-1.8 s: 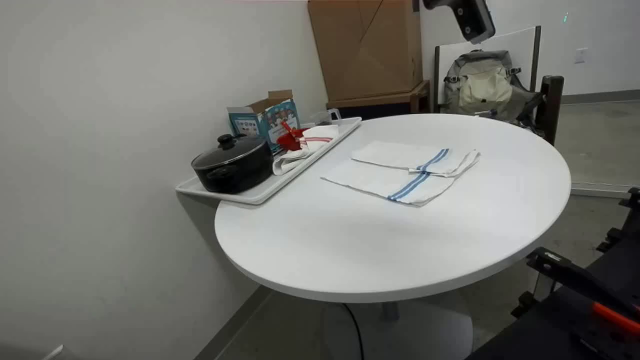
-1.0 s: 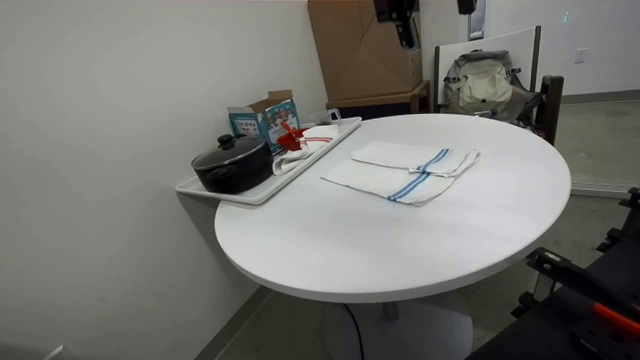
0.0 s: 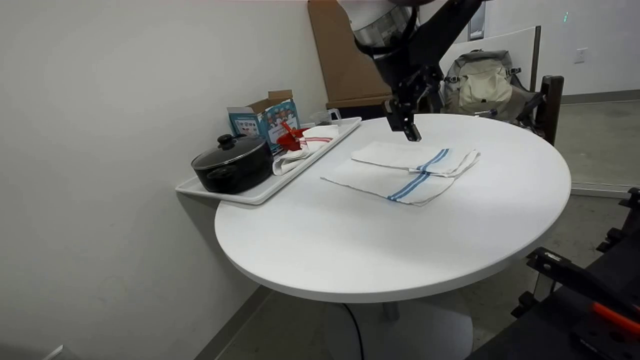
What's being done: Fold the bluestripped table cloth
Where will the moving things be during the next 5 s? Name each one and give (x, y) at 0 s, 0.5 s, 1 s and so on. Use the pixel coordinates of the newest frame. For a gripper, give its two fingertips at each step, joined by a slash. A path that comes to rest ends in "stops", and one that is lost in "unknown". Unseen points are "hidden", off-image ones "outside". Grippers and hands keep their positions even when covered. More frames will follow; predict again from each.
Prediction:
white cloth with blue stripes: (405, 171) (405, 171) (405, 171) (405, 171) (405, 171) (405, 171) (400, 168) (395, 165) (411, 160) (435, 155) (428, 152)
gripper: (437, 108)/(416, 139) (424, 150)/(406, 180) (423, 175)/(407, 205) (425, 184)/(410, 214) (422, 191)/(413, 209) (416, 200)/(416, 202) (399, 190)/(398, 192) (376, 158)/(375, 160) (436, 143)/(434, 143) (475, 121)/(473, 121) (452, 114)/(450, 114)

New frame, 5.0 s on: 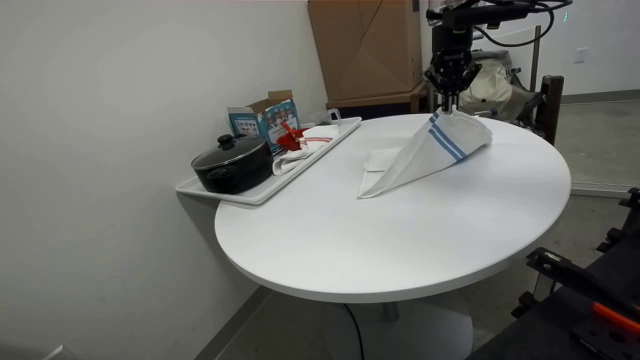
white cloth with blue stripes: (428, 152) (441, 148) (444, 158) (440, 153) (445, 150) (451, 146) (456, 143) (456, 147) stops
gripper: (452, 114)/(450, 114) (493, 122)/(491, 122) (504, 130)/(501, 130) (479, 115)/(477, 115) (498, 106)/(496, 107) (513, 108)/(511, 109) (484, 88)/(477, 92) (479, 69)/(458, 83) (464, 86)/(434, 101) (474, 105)/(438, 118) (470, 149)/(431, 163)

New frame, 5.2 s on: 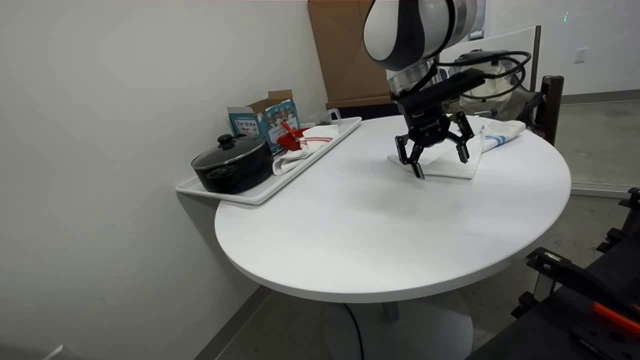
white cloth with blue stripes: (456, 149) (456, 149) (456, 149) (456, 149) (456, 149) (456, 149) (456, 150) (455, 152) (451, 157) (445, 164) (440, 170)
gripper: (463, 163)/(424, 179) (477, 139)/(441, 160) (476, 125)/(440, 145) (484, 135)/(447, 153) (487, 152)/(449, 168) (478, 165)/(455, 173) (471, 174)/(461, 177) (483, 176)/(456, 183) (471, 177)/(467, 178) (454, 181)/(450, 182) (430, 169)/(426, 170)

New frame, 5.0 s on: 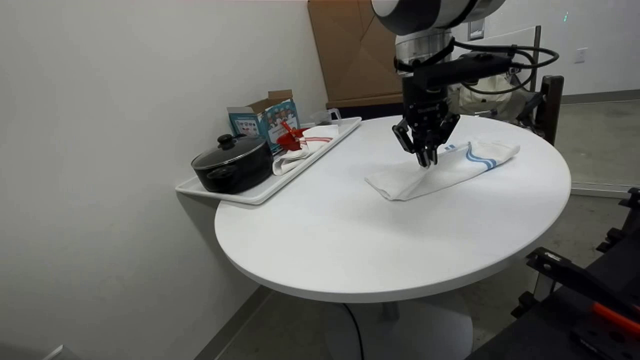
gripper: (430, 169)/(426, 170) (431, 155)/(428, 156) (422, 147)/(419, 148) (410, 151)/(408, 152) (409, 145)/(398, 151) (408, 134)/(384, 148) (386, 117)/(357, 130) (414, 107)/(379, 118) (480, 109)/(442, 117) (511, 115)/(473, 123) (533, 115)/(496, 123)

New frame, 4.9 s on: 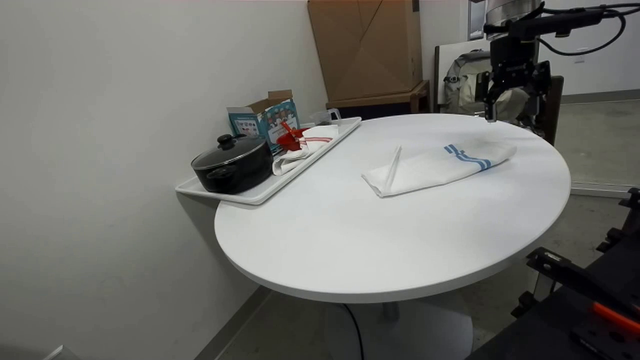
white cloth with blue stripes: (439, 167) (439, 167) (439, 167) (439, 167) (439, 167) (439, 167) (439, 167) (439, 167) (439, 167) (440, 166) (462, 157)
gripper: (533, 115)/(495, 123) (521, 121)/(487, 130) (525, 133)/(492, 142) (517, 142)/(501, 146) (511, 128)/(484, 136) (504, 110)/(472, 117) (490, 124)/(458, 129) (500, 141)/(466, 145) (496, 153)/(469, 156) (481, 156)/(473, 156) (501, 144)/(495, 145)

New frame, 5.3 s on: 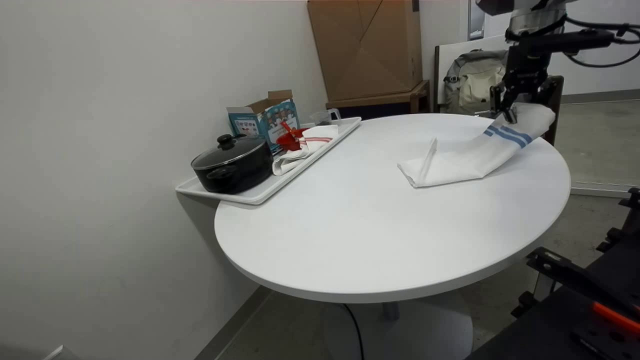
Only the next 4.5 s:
white cloth with blue stripes: (478, 150) (470, 142) (436, 150) (404, 168) (393, 183) (391, 187) (389, 190) stops
gripper: (518, 128)/(512, 128) (496, 101)/(490, 102) (432, 114)/(427, 115) (409, 135)/(404, 136) (384, 165)/(379, 167) (377, 175)/(371, 177) (389, 178)/(368, 186) (386, 144)/(352, 156) (398, 95)/(361, 106) (454, 33)/(410, 46)

